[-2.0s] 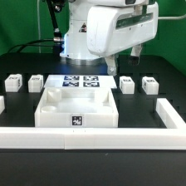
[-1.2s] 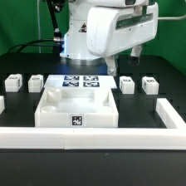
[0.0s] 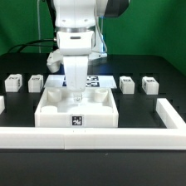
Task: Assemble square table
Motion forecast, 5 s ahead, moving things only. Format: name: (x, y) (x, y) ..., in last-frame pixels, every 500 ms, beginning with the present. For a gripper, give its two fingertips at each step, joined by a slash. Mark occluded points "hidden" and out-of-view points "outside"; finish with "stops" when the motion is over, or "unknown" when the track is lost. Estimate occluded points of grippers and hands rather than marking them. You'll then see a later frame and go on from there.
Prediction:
white square tabletop: (77, 107) (78, 108) (77, 109) (74, 109) (71, 111) (76, 112) (103, 114) (118, 115) (127, 115) stops
gripper: (76, 102)/(76, 91) (73, 100)/(74, 95) (73, 98)/(73, 97) (71, 98)/(71, 98) (76, 101)/(76, 100) (75, 102)/(75, 101) (102, 104)/(102, 103) (118, 105)/(117, 104) (118, 108)/(117, 102) (119, 112)/(116, 99) (119, 112)/(116, 99)

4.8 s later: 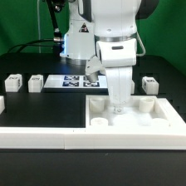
white table leg with tags: (150, 85) (150, 85) (150, 85) (150, 85) (150, 85) (150, 85) (150, 85) (150, 85) (152, 85) (155, 85) (157, 79)
gripper: (119, 112)/(116, 99) (118, 100)/(120, 89) (138, 81)/(153, 74) (142, 79)/(164, 74) (152, 76)/(175, 72) (147, 72)/(171, 72) (148, 75)/(171, 74) (144, 81)/(166, 81) (145, 83)/(167, 83) (151, 83)/(161, 83) (151, 82)/(160, 81)

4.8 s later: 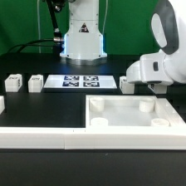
white table leg with tags: (157, 85) (156, 71) (155, 58) (155, 53) (155, 55) (157, 69) (158, 83) (159, 93) (162, 98) (163, 100) (164, 103)
gripper: (152, 83)/(161, 83) (142, 58)/(153, 57) (145, 52)/(156, 51) (148, 51)/(160, 49) (140, 57)/(153, 54) (129, 71)/(144, 69) (145, 84)/(159, 82) (150, 95)/(164, 93) (151, 101)/(165, 98) (155, 101)/(168, 98) (153, 106)/(166, 102)

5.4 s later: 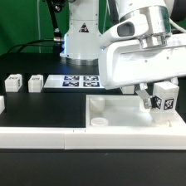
white table leg with tags: (164, 105) (166, 104) (167, 104) (167, 104) (167, 104) (165, 102) (164, 101) (163, 101) (163, 101) (163, 102) (164, 103)
gripper: (154, 108)/(167, 105) (151, 108)/(169, 104) (145, 109)/(175, 103) (147, 106)/(179, 99) (158, 100)/outside (153, 96)/outside (153, 101)/outside (152, 99)/(180, 94) (155, 97)/(171, 97) (157, 98)/(173, 100) (165, 99)/(175, 104)

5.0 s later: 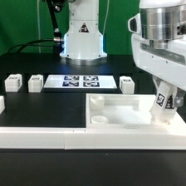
gripper: (165, 99)/(175, 104) (168, 101)/(174, 106) (155, 100)/outside (143, 102)/(182, 101) (157, 101)/(171, 102) (166, 102)/(166, 102) (173, 91)/outside (162, 93)/outside (149, 97)/(184, 95) (153, 97)/(175, 96) (153, 96)/(176, 97)

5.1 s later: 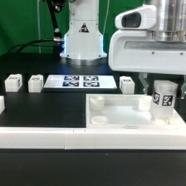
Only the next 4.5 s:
white table leg with tags: (164, 102) (165, 103) (164, 104) (163, 105) (163, 105) (163, 105) (163, 105) (163, 106) (164, 106) (162, 107)
gripper: (154, 95)/(177, 97) (159, 96)/(174, 101) (161, 98)/(168, 105) (165, 101)/(164, 108) (162, 95)/(183, 105) (148, 96)/(183, 101) (147, 102)/(178, 101) (153, 101)/(170, 102) (154, 100)/(164, 104) (154, 100)/(156, 104)

